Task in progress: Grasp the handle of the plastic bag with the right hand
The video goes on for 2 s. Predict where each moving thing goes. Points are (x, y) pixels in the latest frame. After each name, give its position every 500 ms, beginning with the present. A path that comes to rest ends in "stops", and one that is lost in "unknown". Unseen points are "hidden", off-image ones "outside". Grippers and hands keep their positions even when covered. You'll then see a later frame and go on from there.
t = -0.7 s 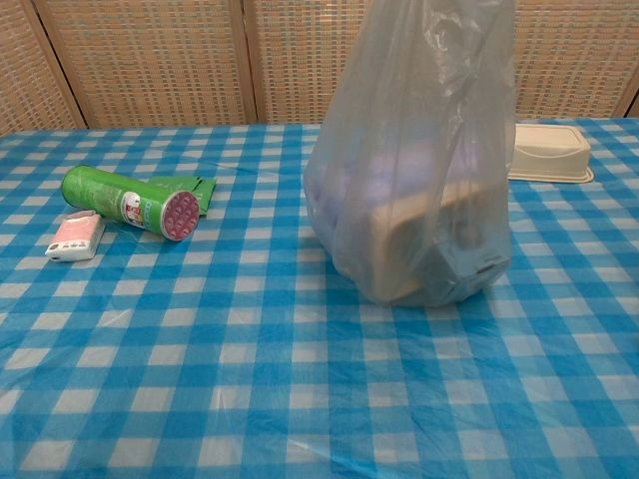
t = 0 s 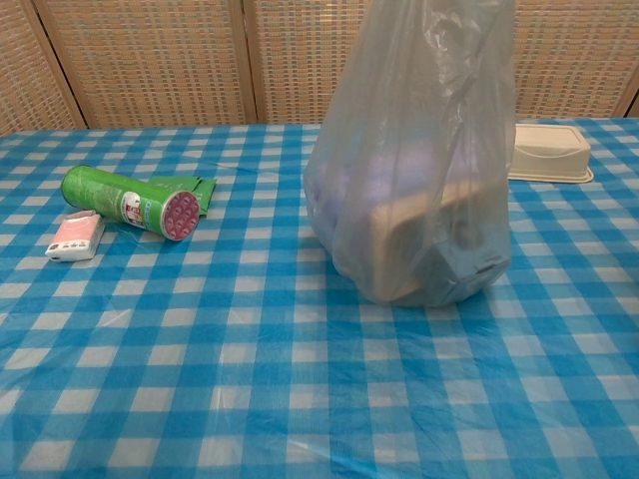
translucent plastic bag with items: (420, 162) (419, 162) (419, 162) (417, 161) (403, 150)

